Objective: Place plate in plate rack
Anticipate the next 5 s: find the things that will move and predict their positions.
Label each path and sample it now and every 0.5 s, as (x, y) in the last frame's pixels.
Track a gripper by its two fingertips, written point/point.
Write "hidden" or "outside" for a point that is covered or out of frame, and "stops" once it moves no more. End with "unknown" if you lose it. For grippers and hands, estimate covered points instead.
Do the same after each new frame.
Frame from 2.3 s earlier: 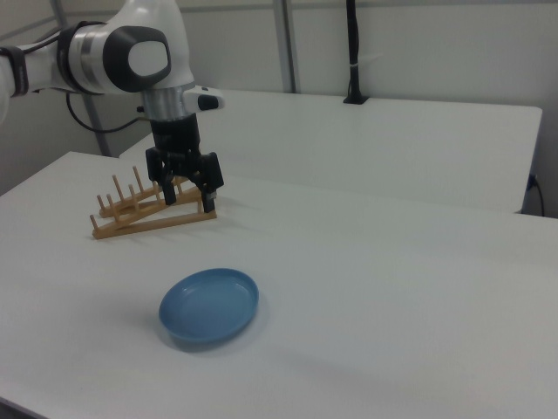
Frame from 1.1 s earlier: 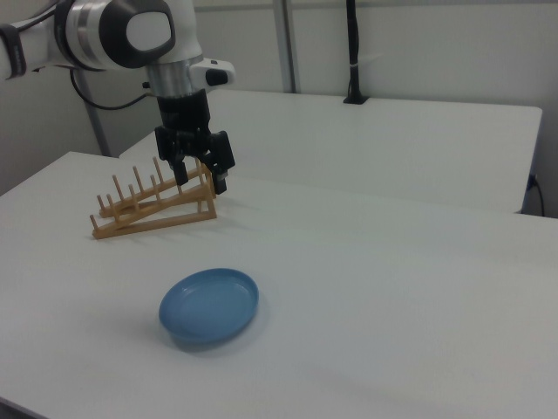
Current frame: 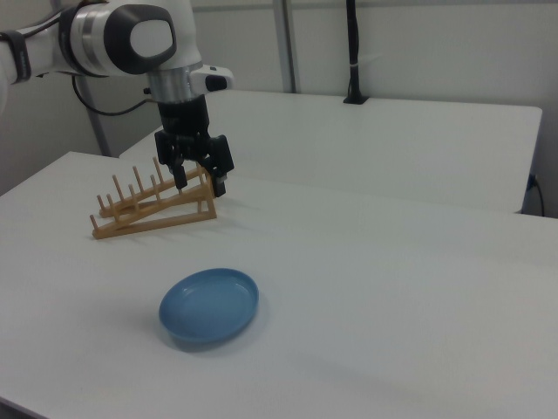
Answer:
blue plate: (209, 306) (209, 306) (209, 306) (209, 306) (208, 306) (207, 305) (207, 303) (212, 273) (217, 242) (204, 207) (164, 167)
gripper: (220, 195)/(185, 188) (235, 227)/(200, 216) (263, 279)/(221, 271) (265, 295)/(232, 290) (267, 299)/(236, 294) (261, 302)/(245, 300) (259, 306)/(250, 304) (257, 300)/(253, 300) (260, 260)/(257, 260) (263, 167)/(260, 168) (206, 103)/(204, 104)

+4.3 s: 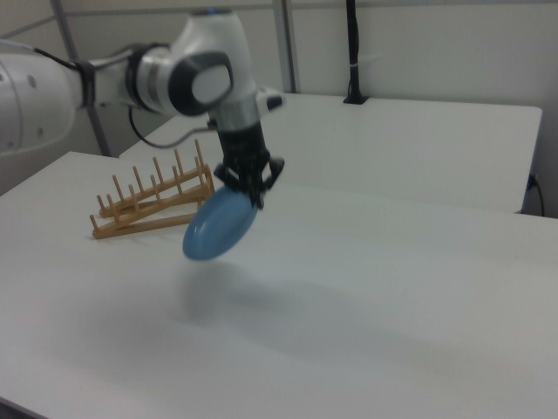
blue plate: (220, 223) (180, 184) (141, 144) (113, 130) (100, 149) (96, 160) (94, 169) (98, 172) (100, 177) (101, 182) (102, 187)
gripper: (262, 211)/(259, 211) (237, 121)/(234, 122) (157, 92)/(156, 94) (102, 111)/(101, 112) (94, 133)/(93, 134) (87, 142)/(87, 143) (91, 153)/(90, 154) (94, 153)/(93, 155) (96, 155)/(96, 157) (99, 168)/(99, 169) (99, 171)/(98, 173)

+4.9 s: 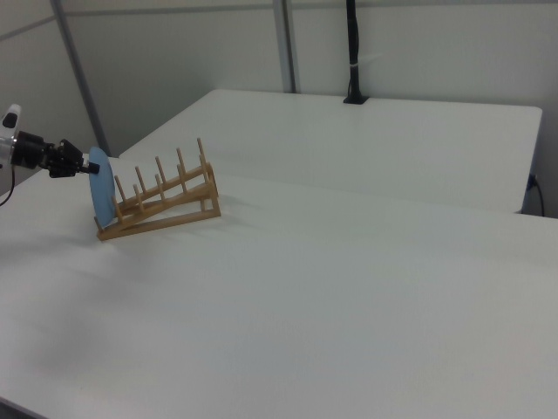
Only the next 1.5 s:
gripper: (99, 171)/(98, 172) (104, 172)/(99, 182) (105, 169)/(97, 182) (65, 171)/(47, 172)

